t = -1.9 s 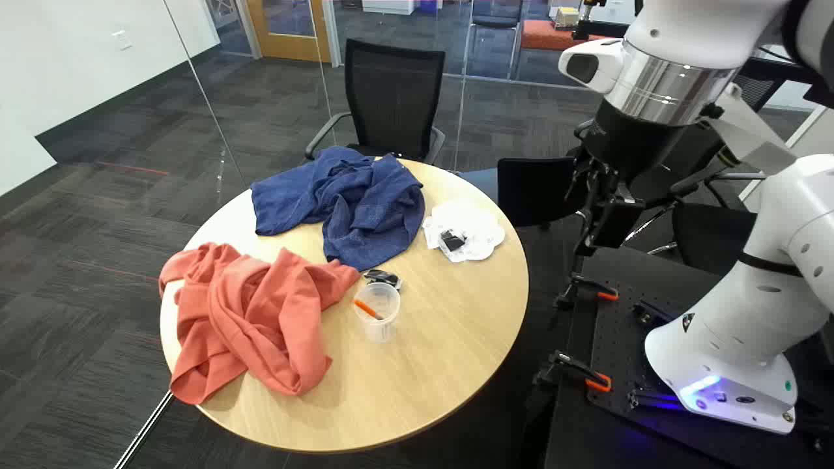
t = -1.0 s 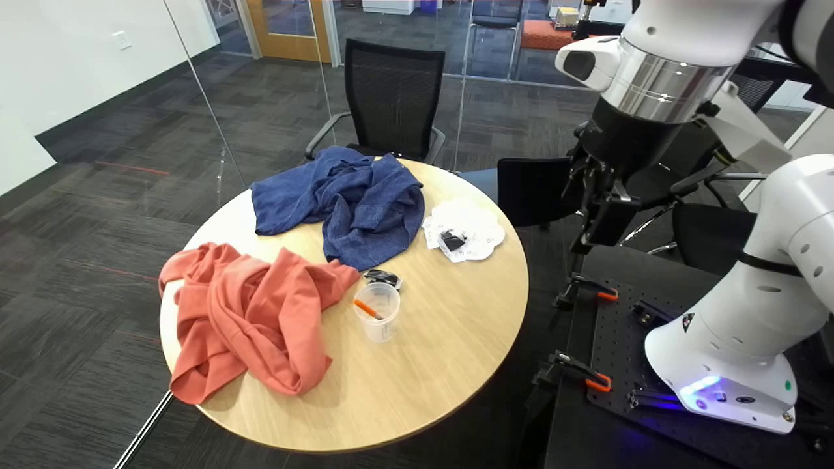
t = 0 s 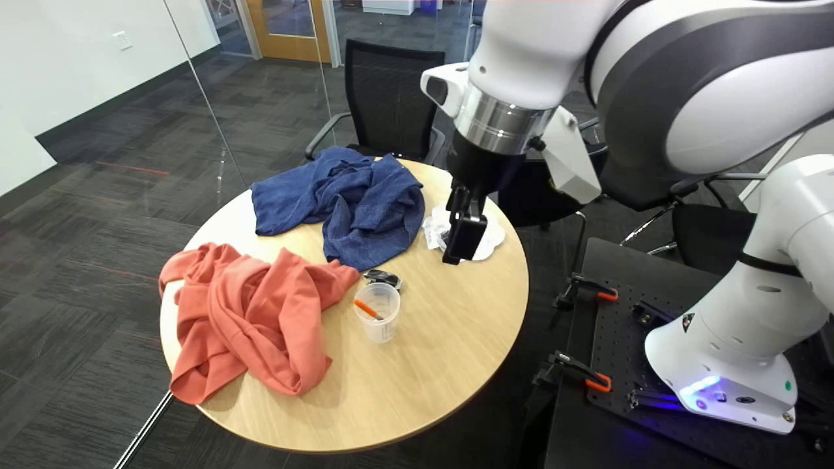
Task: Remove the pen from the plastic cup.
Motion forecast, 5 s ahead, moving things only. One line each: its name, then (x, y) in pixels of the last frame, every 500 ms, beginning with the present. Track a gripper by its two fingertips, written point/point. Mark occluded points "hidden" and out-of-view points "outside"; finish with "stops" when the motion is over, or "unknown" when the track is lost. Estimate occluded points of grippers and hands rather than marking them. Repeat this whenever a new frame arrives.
gripper: (451, 210)/(450, 258) (412, 226)/(408, 272) (403, 236)/(396, 279) (402, 237)/(395, 280) (390, 244)/(384, 286) (387, 254)/(384, 294) (383, 267)/(381, 306) (373, 281)/(371, 306) (367, 286)/(365, 307) (371, 289)/(369, 306) (375, 292)/(373, 308)

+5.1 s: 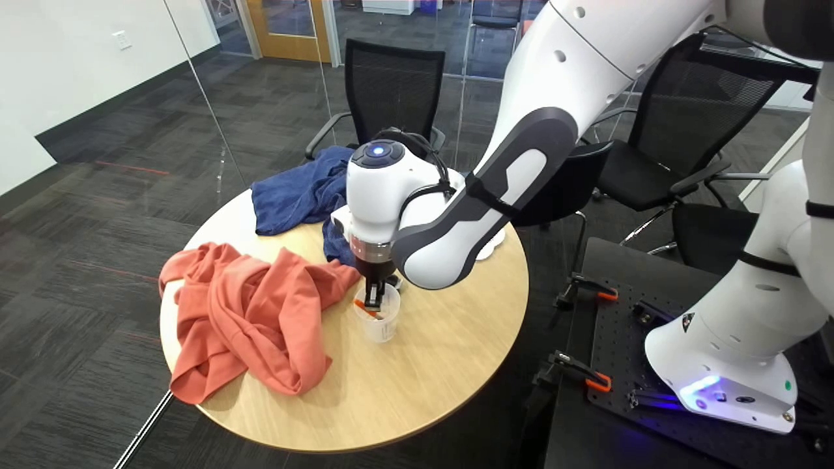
orange-capped pen: (373, 314) (373, 314) (373, 314) (373, 312) (374, 299) (387, 275) (421, 281) (436, 307) (430, 335) (423, 345) (414, 357)
gripper: (376, 293)/(374, 308) (373, 297)/(372, 311) (368, 299)/(366, 312) (365, 304)/(364, 309) (363, 293)/(362, 298) (374, 266)/(374, 273) (411, 273)/(413, 280) (424, 300)/(427, 306) (414, 331)/(418, 336) (410, 343)/(414, 349) (404, 347)/(408, 353)

